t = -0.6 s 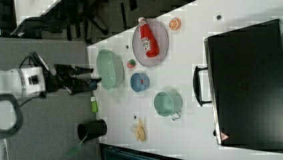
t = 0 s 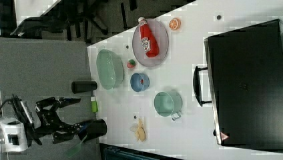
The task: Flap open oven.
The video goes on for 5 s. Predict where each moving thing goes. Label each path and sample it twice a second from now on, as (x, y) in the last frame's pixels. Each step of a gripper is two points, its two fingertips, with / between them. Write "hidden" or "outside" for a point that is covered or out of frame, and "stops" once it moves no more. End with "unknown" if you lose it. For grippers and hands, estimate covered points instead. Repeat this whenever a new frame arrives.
oven door with black handle: (209, 87) (209, 87) (209, 87) (209, 87) (209, 87) (209, 87) (209, 87) (209, 87) (206, 86) (201, 85) (199, 85)
black robot gripper: (87, 125)/(80, 100) (102, 116)/(97, 99) (118, 106)/(113, 98) (141, 99)/(137, 96) (167, 95)/(161, 94) (191, 91)/(184, 92) (203, 88)/(195, 90) (206, 86)/(198, 87) (202, 85)/(195, 85) (193, 85)/(188, 84) (189, 86)/(186, 86)

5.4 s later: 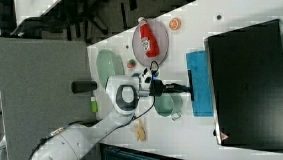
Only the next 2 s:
black robot gripper: (192, 90)/(188, 89) (181, 87)/(177, 86) (153, 82)/(148, 81) (124, 78)/(119, 76) (104, 75)/(100, 72)

